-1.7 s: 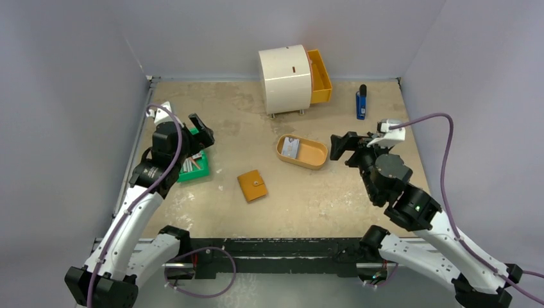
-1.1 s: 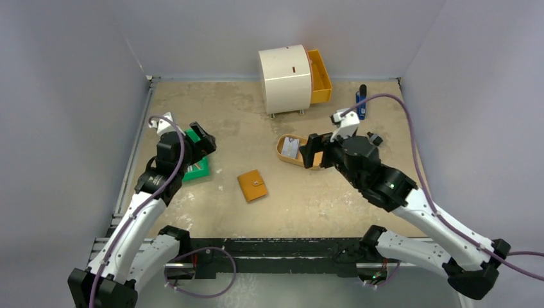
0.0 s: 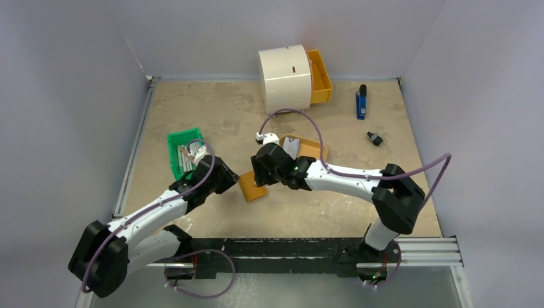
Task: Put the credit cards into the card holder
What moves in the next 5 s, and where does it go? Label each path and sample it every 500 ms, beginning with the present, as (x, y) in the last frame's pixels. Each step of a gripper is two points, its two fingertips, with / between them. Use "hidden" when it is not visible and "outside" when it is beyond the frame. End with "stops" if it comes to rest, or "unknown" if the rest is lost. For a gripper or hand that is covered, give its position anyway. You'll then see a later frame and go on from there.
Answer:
orange card holder: (252, 185) (252, 185) (253, 185) (253, 185) (253, 185) (255, 185) (270, 183) (265, 183) (267, 183) (276, 186) (278, 187)
robot's left gripper: (233, 181)/(238, 177) (242, 180)/(244, 178) (245, 183)/(245, 182) (245, 182)/(246, 182) (245, 182)/(246, 182) (246, 182)/(247, 181) (241, 186)/(250, 178) (246, 181)/(260, 172) (253, 183)/(265, 177) (255, 185)/(259, 183) (249, 181)/(254, 179)
robot's right gripper: (256, 178)/(269, 174) (253, 180)/(263, 176) (254, 185)/(264, 180) (253, 184)/(263, 179) (257, 182)/(260, 180) (262, 180)/(262, 180) (279, 178)/(279, 178) (275, 182)/(275, 182) (277, 179)/(277, 179) (302, 197)/(303, 197) (294, 181)/(305, 181)

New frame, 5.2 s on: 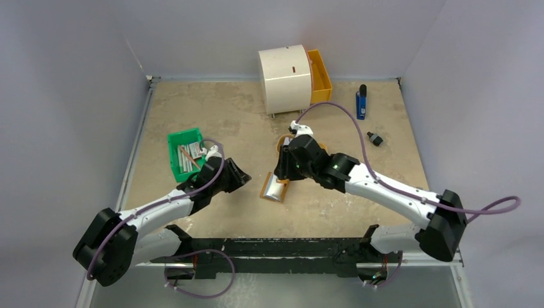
robot's left gripper: (245, 180)/(250, 178) (242, 187)/(247, 184) (243, 187)/(249, 183) (253, 187)/(265, 181) (244, 181)/(257, 174) (251, 189)/(265, 184) (255, 192)/(269, 189) (259, 186)/(273, 183) (263, 187)/(277, 184) (271, 188)/(283, 185) (275, 187)/(287, 185)
robot's right gripper: (276, 171)/(287, 170) (272, 183)/(291, 181) (298, 193)/(299, 193) (294, 195)/(294, 195) (284, 193)/(284, 193) (283, 193)/(283, 193) (283, 191)/(283, 191) (283, 192)/(283, 192) (283, 192)/(283, 192) (283, 192)/(283, 192) (285, 190)/(297, 191)

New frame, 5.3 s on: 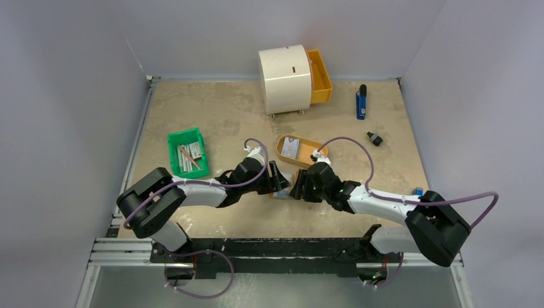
orange card holder: (285, 186) (288, 184) (288, 184) (289, 185) (292, 183) (294, 181) (296, 182) (297, 182) (296, 182) stops
robot's left gripper: (278, 186)/(290, 184) (280, 185)/(292, 183) (281, 184)/(292, 182) (281, 185)/(292, 182) (279, 185)/(292, 182) (289, 186)/(300, 184) (291, 184)/(302, 182) (290, 183)/(302, 181) (293, 180)/(305, 178) (303, 180)/(314, 179) (274, 171)/(289, 169)
robot's right gripper: (291, 193)/(303, 195) (301, 189)/(312, 191) (295, 178)/(297, 178) (303, 194)/(305, 194) (301, 193)/(302, 193) (297, 190)/(300, 191) (302, 192)/(310, 194) (302, 187)/(313, 191) (311, 189)/(322, 194) (314, 191)/(314, 191) (310, 190)/(310, 190)

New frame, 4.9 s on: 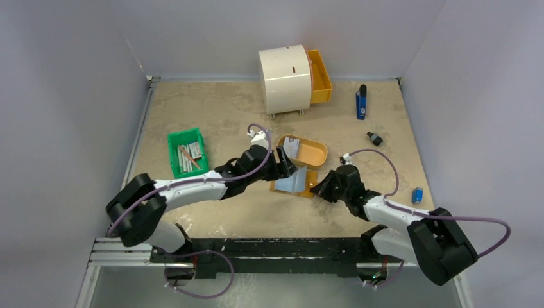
orange card holder: (294, 181) (290, 179) (285, 177) (286, 176) (286, 176) (283, 179) (282, 184) (282, 189) (281, 190) stops
robot's left gripper: (281, 170)/(296, 168) (255, 183)/(270, 180) (264, 177)/(272, 175) (270, 183)/(272, 182) (277, 186)/(280, 185) (266, 172)/(279, 171) (276, 176)/(292, 177) (278, 179)/(295, 181) (281, 179)/(297, 180) (282, 180)/(295, 181) (278, 182)/(292, 183)
robot's right gripper: (312, 191)/(312, 191) (302, 187)/(302, 187) (301, 186)/(301, 186) (299, 185)/(299, 185) (298, 185)/(298, 185) (298, 187)/(298, 187) (299, 191)/(299, 191) stops

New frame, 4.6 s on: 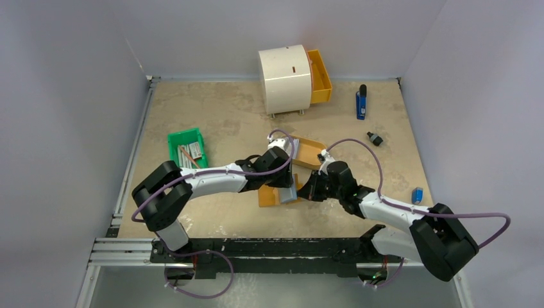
robot's left gripper: (282, 181)/(293, 182) (277, 182)/(292, 183) (277, 181)/(293, 182) (282, 182)/(290, 182) (282, 181)/(286, 181) (275, 180)/(278, 180) (264, 184)/(267, 185) (265, 184)/(268, 184) (265, 184)/(268, 184) (265, 184)/(268, 184) (255, 182)/(267, 183)
robot's right gripper: (297, 194)/(297, 194) (297, 194)/(297, 194) (295, 194)/(295, 194) (295, 194)/(295, 194) (295, 194)/(295, 194) (295, 193)/(295, 193) (295, 192)/(295, 192) (301, 189)/(310, 189) (283, 183)/(287, 182) (284, 197)/(288, 196) (284, 195)/(288, 195)

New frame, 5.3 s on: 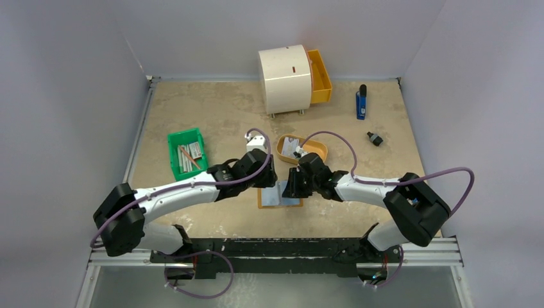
robot's left gripper: (266, 177)/(276, 178) (269, 189)/(275, 189) (267, 186)/(272, 186) (260, 189)/(266, 189) (251, 176)/(266, 175) (234, 187)/(249, 185) stops
robot's right gripper: (284, 194)/(288, 194) (286, 193)/(291, 193) (294, 197)/(299, 197) (300, 185)/(307, 185) (302, 155)/(313, 159) (293, 144)/(307, 150) (293, 146)/(303, 151) (293, 147)/(300, 150) (296, 149)/(304, 152) (297, 150)/(302, 152) (302, 151)/(304, 152)

